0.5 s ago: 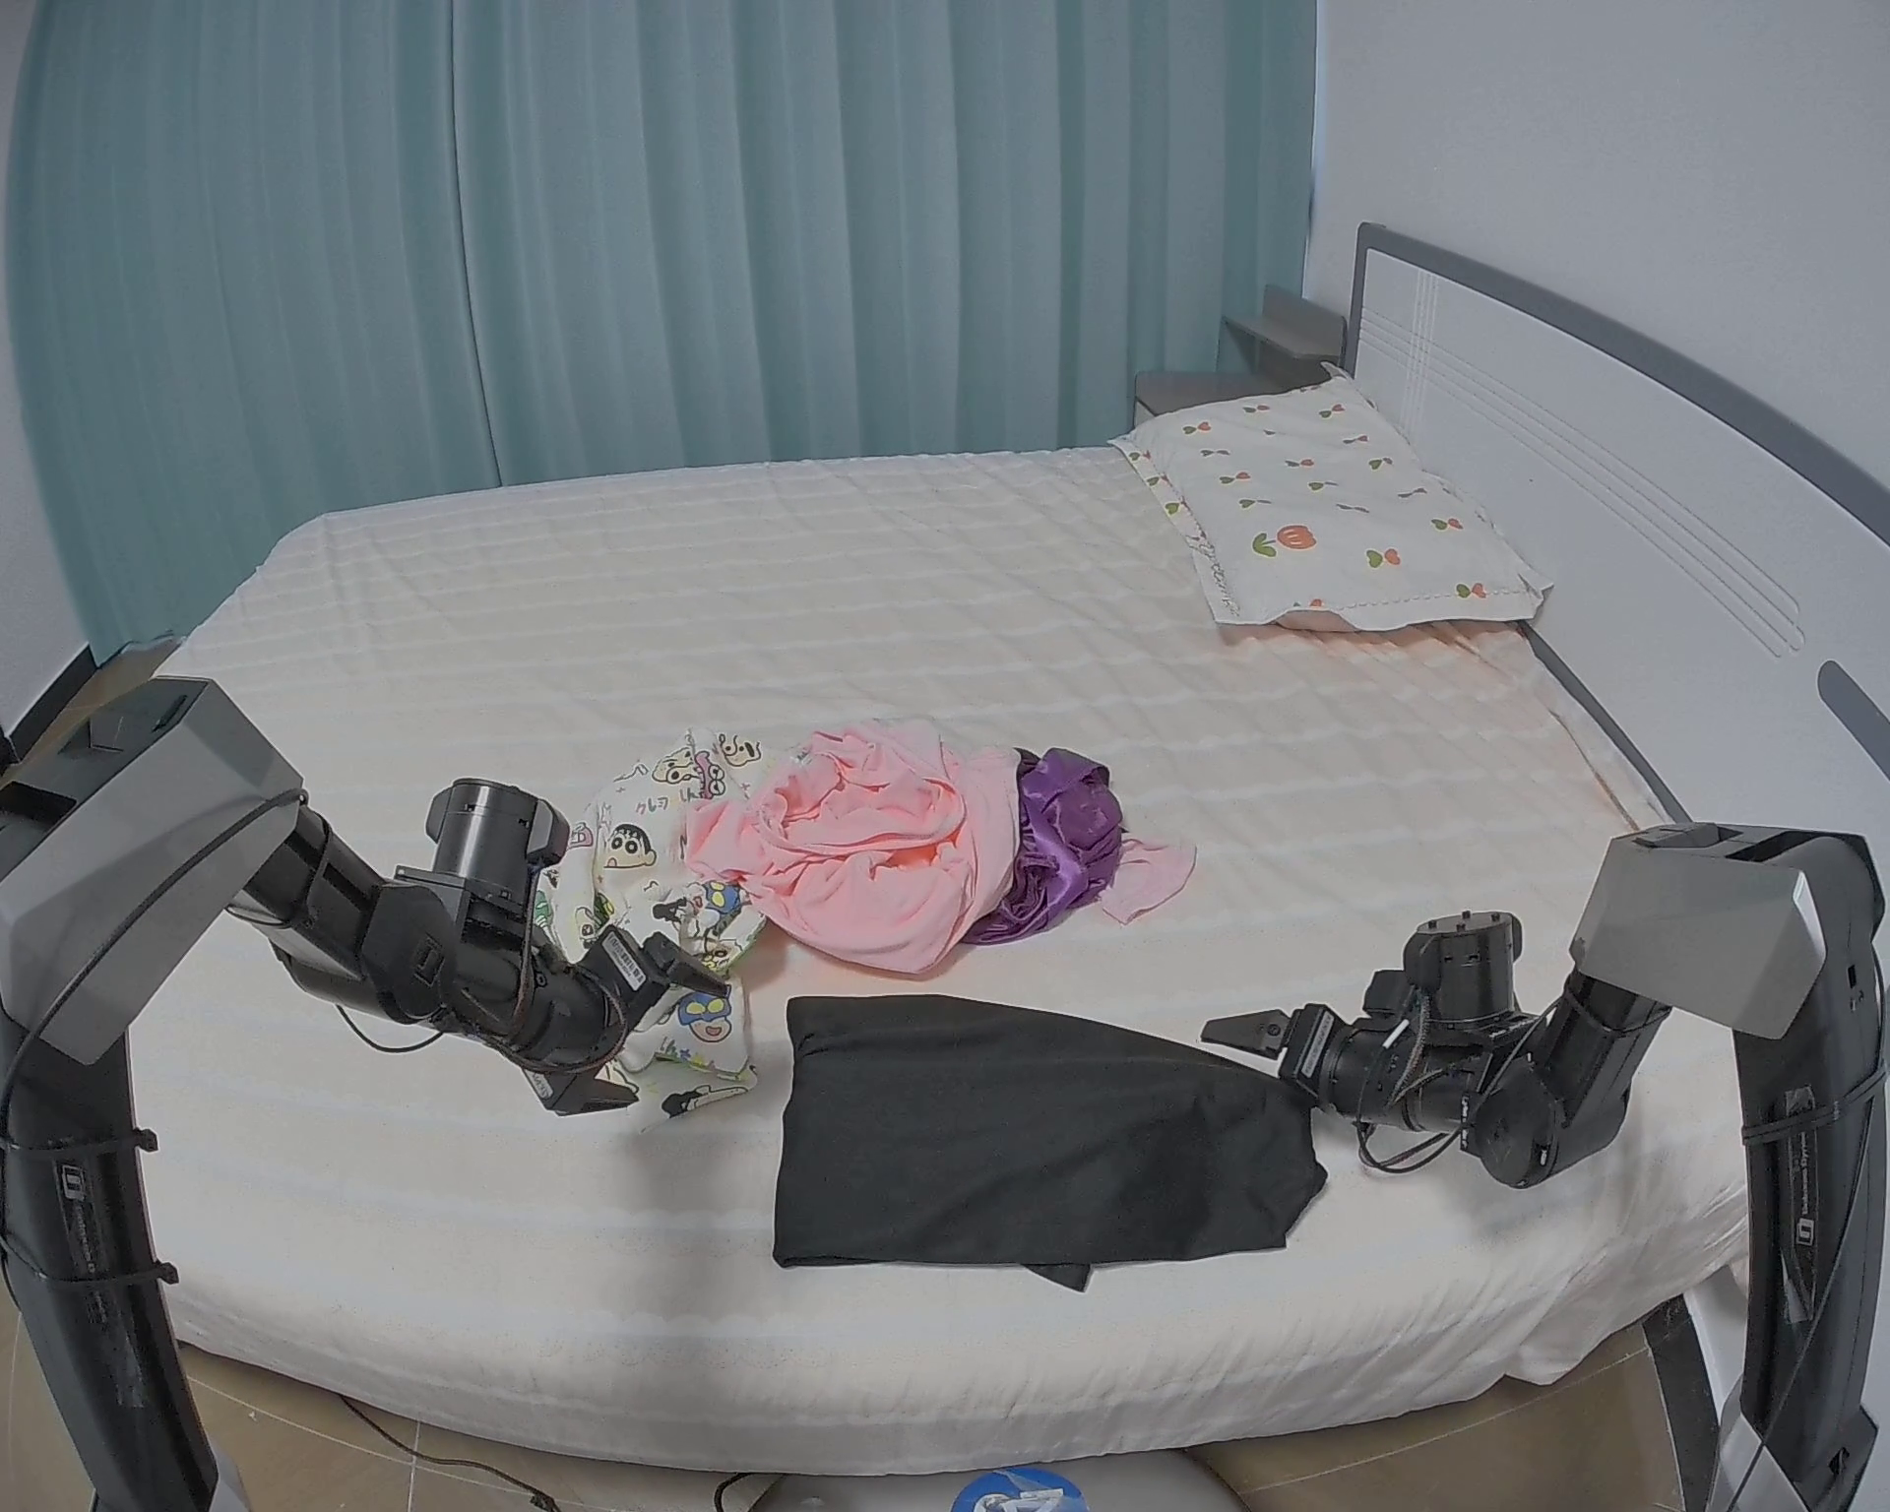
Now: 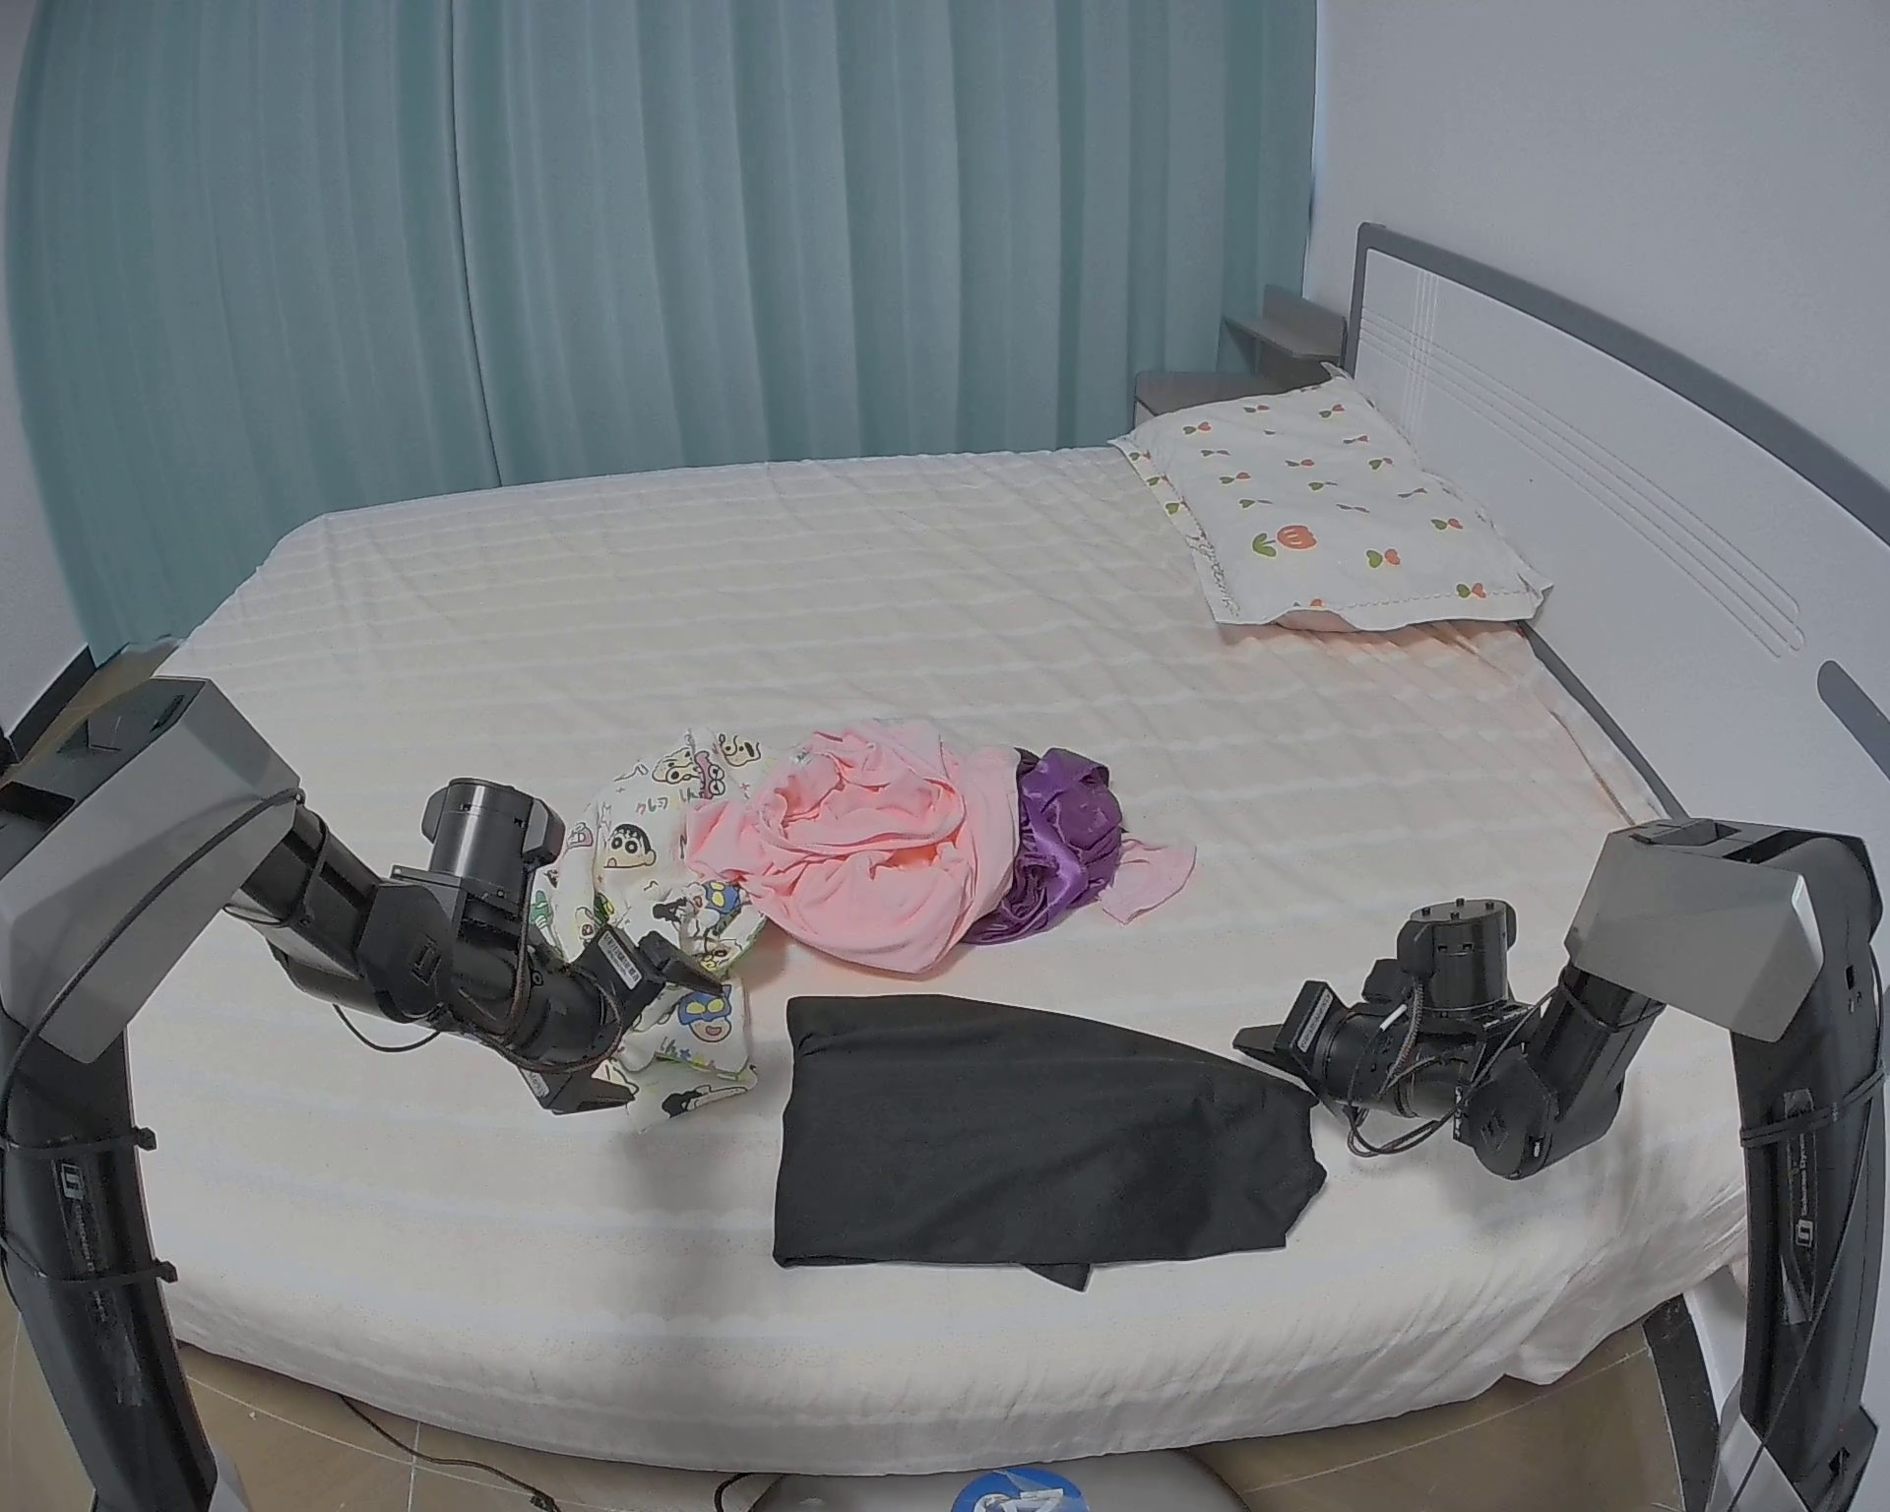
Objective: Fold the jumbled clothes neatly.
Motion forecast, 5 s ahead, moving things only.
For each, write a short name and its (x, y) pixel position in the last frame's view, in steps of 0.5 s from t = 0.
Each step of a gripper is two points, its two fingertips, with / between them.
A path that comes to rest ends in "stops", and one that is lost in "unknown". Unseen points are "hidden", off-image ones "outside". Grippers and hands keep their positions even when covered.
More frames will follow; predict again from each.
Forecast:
robot's right gripper: (1245, 1025)/(1249, 1029) (1239, 1017)/(1297, 1071) (1221, 1041)/(1259, 1077) (1248, 991)/(1254, 997) (1234, 1025)/(1309, 1068) (1250, 1101)/(1331, 1124) (1287, 1178)/(1292, 1179) (1319, 1179)/(1333, 1180) (1274, 1062)/(1353, 1085) (1109, 1023)/(1182, 1066) (1127, 999)/(1199, 1045)

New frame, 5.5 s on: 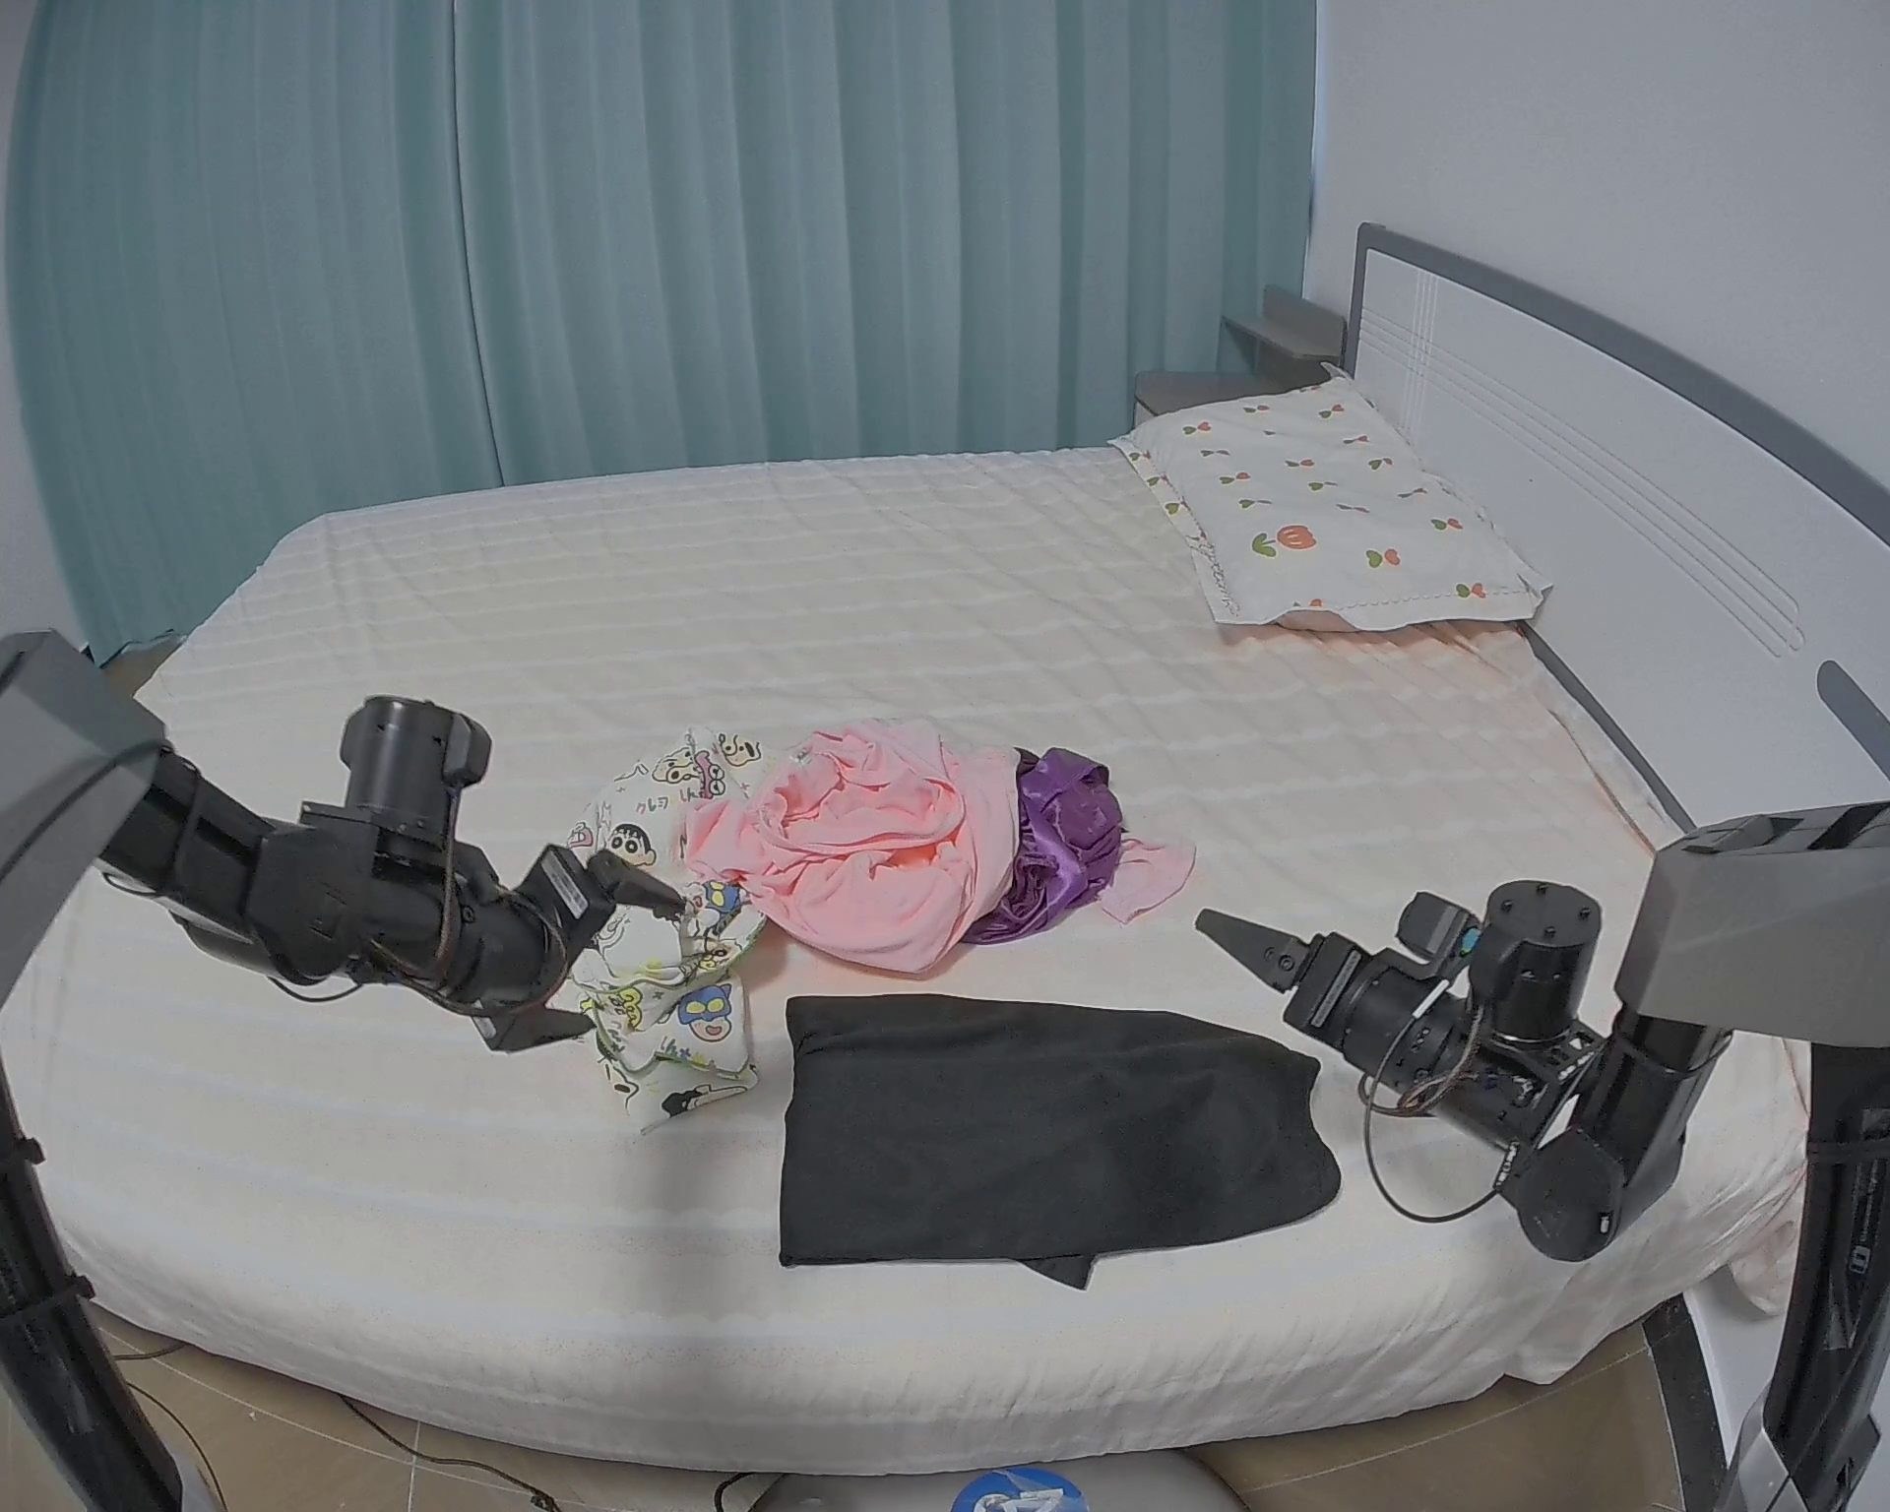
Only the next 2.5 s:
robot's left gripper: (583, 995)/(668, 877) (374, 782)/(473, 646) (81, 730)/(187, 599) outside/(5, 909) outside (36, 1228)/(162, 1271)
robot's right gripper: (1226, 897)/(1301, 944) (1418, 780)/(1492, 829) (1658, 871)/(1711, 899) (1799, 1065)/(1862, 1023) (1769, 1301)/(1855, 1183) (1774, 1275)/(1878, 1196)

